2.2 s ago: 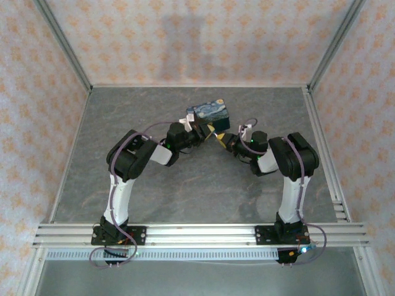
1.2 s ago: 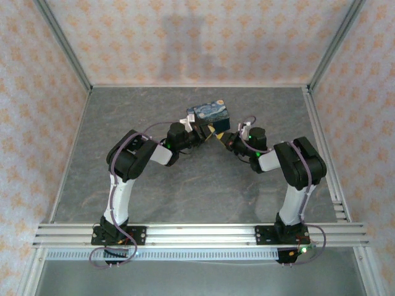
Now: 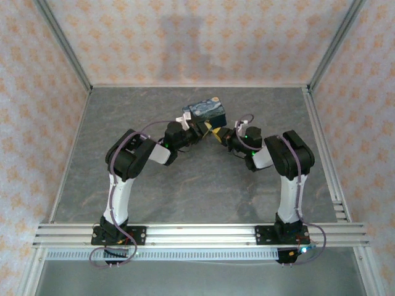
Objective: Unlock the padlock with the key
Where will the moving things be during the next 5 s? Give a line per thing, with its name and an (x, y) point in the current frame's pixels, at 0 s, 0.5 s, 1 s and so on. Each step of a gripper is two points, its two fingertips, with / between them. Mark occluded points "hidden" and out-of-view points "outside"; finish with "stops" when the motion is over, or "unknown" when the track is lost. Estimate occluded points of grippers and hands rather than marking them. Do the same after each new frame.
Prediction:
Starry Night tin box: (205, 115) (202, 114) (205, 118) (207, 124) (207, 126) (207, 126) (207, 126) (207, 126) (207, 126) (207, 126) (206, 130)
small blue padlock: (209, 128) (208, 128) (210, 133) (210, 141) (208, 146) hidden hidden hidden hidden hidden hidden
small silver key: (214, 131) (214, 131) (215, 138) (214, 146) (212, 150) hidden hidden hidden hidden hidden hidden
robot's left gripper: (210, 127)/(211, 127) (208, 126)/(209, 126) (209, 126)/(209, 126) (211, 139)/(212, 138) (202, 148)/(208, 145) (185, 142)/(195, 139) (171, 142)/(181, 138) (168, 143)/(178, 138) (168, 142)/(178, 138) (169, 142)/(179, 137) (173, 126)/(184, 121)
robot's right gripper: (214, 131)/(214, 131) (212, 130)/(212, 130) (213, 130)/(213, 130) (219, 138)/(217, 145) (227, 141)/(231, 147) (208, 149)/(218, 150) (201, 147)/(210, 147) (204, 147)/(212, 146) (205, 147)/(211, 146) (206, 148)/(209, 147) (207, 153)/(208, 152)

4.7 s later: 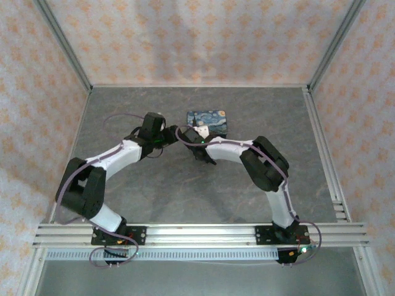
Starry Night tin box: (207, 126) (206, 133) (207, 136) (203, 133) (202, 130) (206, 131) (209, 132) (211, 135) (210, 137) (213, 136) (214, 136)
robot's left gripper: (169, 138)/(179, 133) (175, 128)/(185, 124) (181, 129)/(184, 128) (182, 125)/(183, 125) (181, 123)/(181, 122) (185, 124)/(185, 124) (187, 125)/(187, 125) (189, 127)/(189, 127) (188, 126)/(188, 126) (189, 142)/(189, 142) (182, 142)/(183, 142)
robot's right gripper: (207, 148)/(208, 148) (204, 155)/(205, 155) (202, 156)/(203, 156) (197, 155)/(197, 155) (196, 150)/(196, 149) (197, 156)/(200, 154) (197, 158)/(202, 155) (202, 156)/(202, 156) (194, 155)/(194, 155) (194, 143)/(194, 143) (203, 146)/(203, 146)

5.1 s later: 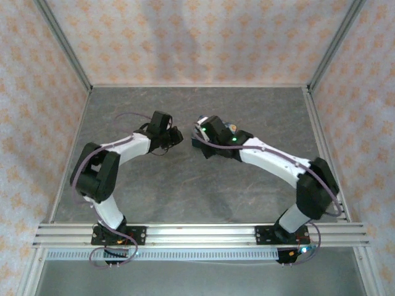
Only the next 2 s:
robot's left gripper: (180, 139)/(181, 138) (162, 141)/(172, 137) (155, 145)/(166, 141) (137, 134)/(158, 127) (109, 137)/(132, 132)
robot's right gripper: (207, 143)/(207, 143) (245, 149)/(245, 149) (247, 158)/(252, 159) (255, 131)/(275, 138) (273, 141)/(294, 149)

